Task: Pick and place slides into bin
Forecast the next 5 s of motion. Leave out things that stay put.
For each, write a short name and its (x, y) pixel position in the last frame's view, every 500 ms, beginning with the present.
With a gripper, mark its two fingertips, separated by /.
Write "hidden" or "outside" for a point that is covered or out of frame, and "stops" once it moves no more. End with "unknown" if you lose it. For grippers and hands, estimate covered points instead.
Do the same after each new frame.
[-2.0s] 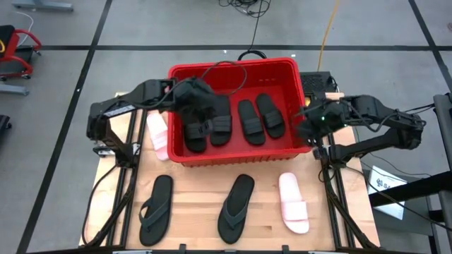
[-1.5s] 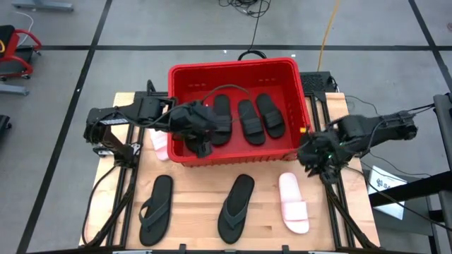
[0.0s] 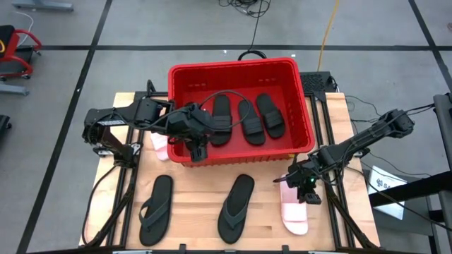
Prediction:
pink slide sandal: (294, 204) (294, 204) (295, 205) (295, 205) (294, 204) (295, 200) (297, 184) (292, 149) (278, 106) (260, 96) (252, 112)
robot's right gripper: (300, 204)/(298, 201) (301, 206)/(299, 203) (300, 209)/(298, 206) (302, 211)/(302, 210) (299, 210)/(299, 210) (301, 211)/(301, 211) (307, 199)/(307, 199) (299, 172)/(299, 172) (278, 108)/(278, 108) (257, 111)/(257, 111) (258, 123)/(258, 123)

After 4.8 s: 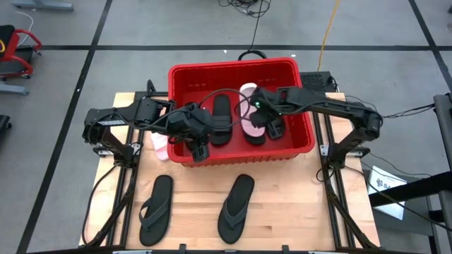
pink slide sandal: (252, 110) (252, 115) (253, 119) (254, 121) stops
robot's left gripper: (214, 133)/(215, 138) (214, 132)/(215, 138) (214, 132)/(215, 138) (214, 132)/(215, 138) (214, 131)/(215, 136) (214, 131)/(215, 136) (214, 131)/(215, 136) (214, 131)/(215, 136) (213, 131)/(215, 136) (191, 119)/(194, 123) (169, 109)/(172, 113)
robot's right gripper: (258, 121)/(258, 121) (260, 127)/(260, 127) (259, 126)/(259, 126) (263, 128)/(263, 128) (262, 132)/(262, 132) (262, 128)/(261, 128) (260, 128)/(259, 124) (258, 128)/(255, 121) (256, 125)/(253, 118) (260, 121)/(259, 112) (264, 122)/(263, 112)

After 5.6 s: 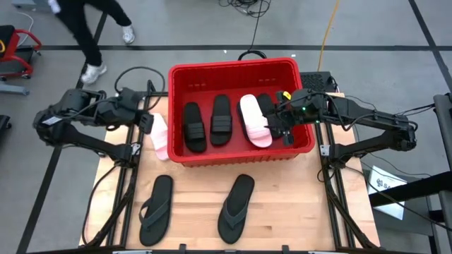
robot's left gripper: (150, 114)/(154, 116) (142, 126)/(146, 126) (140, 133)/(144, 134) (140, 134)/(147, 134) (146, 129)/(153, 128) (151, 128)/(158, 128) (154, 126)/(159, 128) (155, 128)/(159, 130) (154, 129)/(159, 131) (156, 132)/(161, 134) (157, 132)/(161, 134)

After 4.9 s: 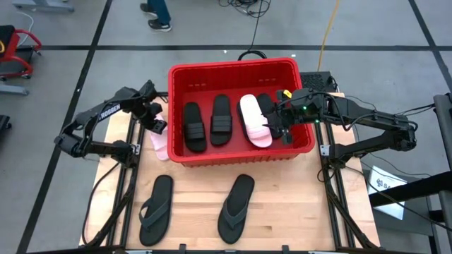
pink slide sandal: (160, 136) (160, 136) (160, 140) (151, 130) (142, 120) (158, 110) (181, 99) (199, 95) (212, 101) (221, 106) (224, 109)
robot's left gripper: (157, 132)/(161, 134) (158, 134)/(163, 136) (160, 141)/(163, 143) (158, 142)/(158, 142) (147, 128)/(147, 128) (148, 102)/(148, 102) (171, 93)/(171, 93) (211, 104)/(211, 104) (224, 113)/(224, 113) (225, 114)/(225, 114) (226, 117)/(226, 117)
robot's right gripper: (262, 124)/(261, 115) (262, 124)/(261, 115) (262, 124)/(261, 115) (262, 124)/(261, 115) (262, 124)/(261, 115) (261, 124)/(260, 114) (256, 118)/(256, 109) (250, 116)/(250, 106) (247, 116)/(247, 106) (244, 122)/(243, 113) (240, 118)/(239, 110)

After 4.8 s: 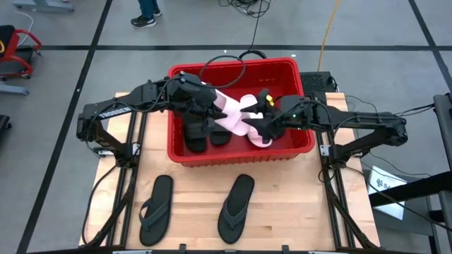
pink slide sandal: (223, 107) (225, 111) (226, 115) (227, 119) (241, 103) (262, 87) (275, 99) (274, 109) (273, 112) (271, 114) (273, 115)
robot's left gripper: (226, 115)/(226, 115) (227, 117)/(227, 117) (227, 117)/(227, 117) (226, 117)/(227, 120) (225, 108)/(226, 114) (222, 101)/(224, 107) stops
robot's right gripper: (242, 119)/(241, 110) (237, 114)/(237, 106) (237, 108)/(237, 108) (237, 108)/(237, 108) (247, 101)/(247, 101) (282, 84)/(282, 84) (288, 98)/(288, 98) (287, 109)/(287, 109) (286, 112)/(286, 112) (282, 117)/(284, 114) (280, 120)/(285, 113)

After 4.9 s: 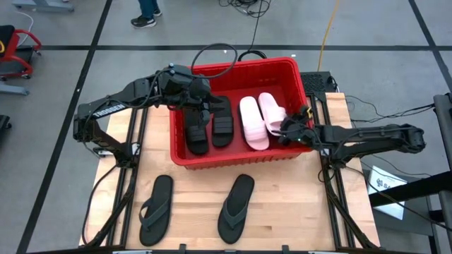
black flip-flop: (156, 210) (156, 210) (156, 210) (156, 210) (156, 210) (156, 210) (156, 210) (156, 210) (157, 211) (158, 212) (166, 222)
robot's left gripper: (222, 101)/(224, 107) (222, 101)/(224, 107) (222, 101)/(224, 107) (193, 121)/(196, 126) (184, 167)/(188, 171) (179, 198)/(182, 202) (157, 206)/(161, 211) (157, 207)/(160, 212) (161, 215)/(164, 220) (160, 219)/(160, 220) (161, 233)/(161, 233)
robot's right gripper: (281, 119)/(285, 113) (281, 119)/(285, 113) (280, 116)/(285, 110) (279, 114)/(283, 107) (277, 127)/(279, 120) stops

